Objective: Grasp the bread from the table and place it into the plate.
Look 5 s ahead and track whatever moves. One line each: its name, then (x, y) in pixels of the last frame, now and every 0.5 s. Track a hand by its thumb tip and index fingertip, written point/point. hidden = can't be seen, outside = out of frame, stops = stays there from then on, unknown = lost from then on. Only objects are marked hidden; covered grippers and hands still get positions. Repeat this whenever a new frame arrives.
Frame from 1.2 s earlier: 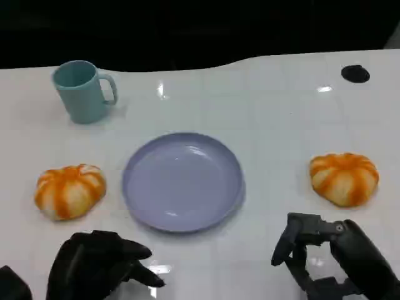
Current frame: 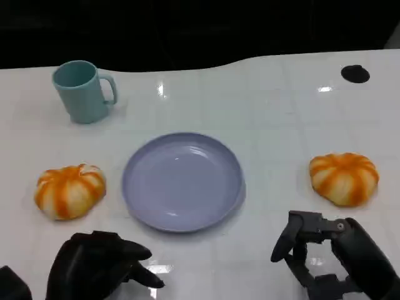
orange-striped bread roll: (344, 179) (344, 179) (344, 179) (344, 179) (345, 179) (349, 178) (342, 177) (321, 165) (263, 164) (221, 168) (202, 175)
right black robot hand: (284, 254)/(273, 260) (302, 237)/(282, 214) (326, 222)/(298, 166) (329, 217)/(303, 162) (332, 212)/(311, 160) (337, 207)/(322, 162) (325, 203)/(311, 169) (305, 194)/(292, 162) (249, 193)/(236, 164) (209, 195)/(195, 168) (199, 201)/(184, 165)

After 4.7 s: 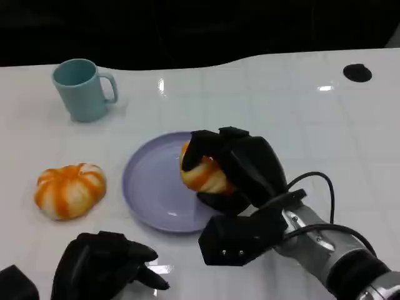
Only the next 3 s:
orange-striped bread roll: (210, 168) (197, 180) (183, 192) (178, 196) stops
right black robot hand: (198, 195)/(184, 168) (199, 205)/(183, 162) (201, 214)/(182, 157) (220, 220)/(201, 169) (253, 228)/(241, 208) (274, 243)/(266, 239) (281, 253)/(273, 251)

